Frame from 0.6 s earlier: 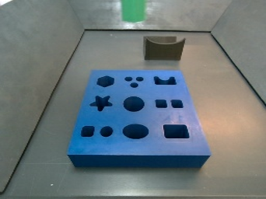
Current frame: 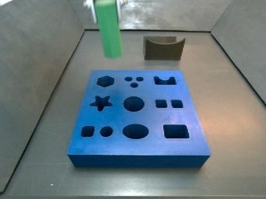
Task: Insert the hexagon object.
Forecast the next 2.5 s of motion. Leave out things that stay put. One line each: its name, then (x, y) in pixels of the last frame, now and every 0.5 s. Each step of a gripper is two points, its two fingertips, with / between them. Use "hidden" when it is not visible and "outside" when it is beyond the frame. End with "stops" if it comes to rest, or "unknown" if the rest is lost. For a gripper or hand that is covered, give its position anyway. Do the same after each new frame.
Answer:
green hexagonal peg: (109, 29) (106, 53) (100, 59) (100, 61) (104, 66) (108, 74)
gripper: (118, 20)/(99, 22) (114, 47)/(96, 48) (106, 54)/(89, 55) (107, 53)/(90, 54) (112, 58)/(95, 59) (115, 71)/(99, 72)

